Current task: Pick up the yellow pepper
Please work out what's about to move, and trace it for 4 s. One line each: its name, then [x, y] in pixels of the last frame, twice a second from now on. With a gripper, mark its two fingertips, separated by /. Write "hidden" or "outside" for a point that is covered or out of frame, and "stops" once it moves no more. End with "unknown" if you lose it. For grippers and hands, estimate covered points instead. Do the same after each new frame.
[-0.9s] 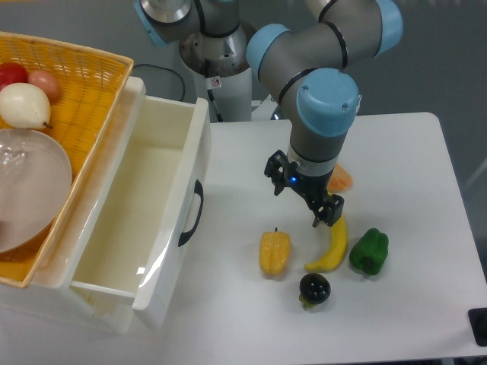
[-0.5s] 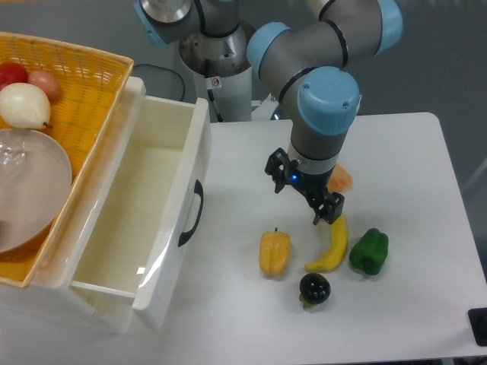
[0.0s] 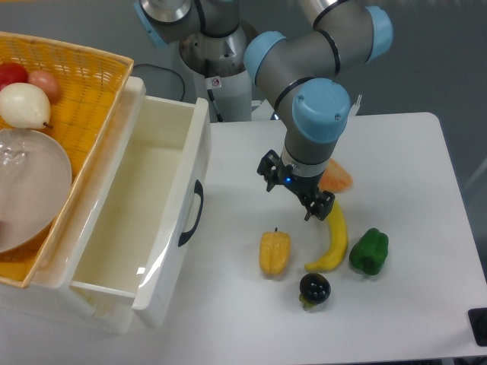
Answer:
yellow pepper: [275, 252] [275, 252] [275, 252] [275, 253] [275, 254] [276, 256] [276, 252] [266, 237] [258, 214]
gripper: [306, 215]/[271, 189] [307, 220]/[267, 203] [298, 246]/[259, 229] [291, 260]/[253, 243] [290, 259]/[254, 242] [278, 254]/[270, 251] [281, 251]/[277, 249] [270, 239]/[266, 236] [260, 208]/[257, 205]

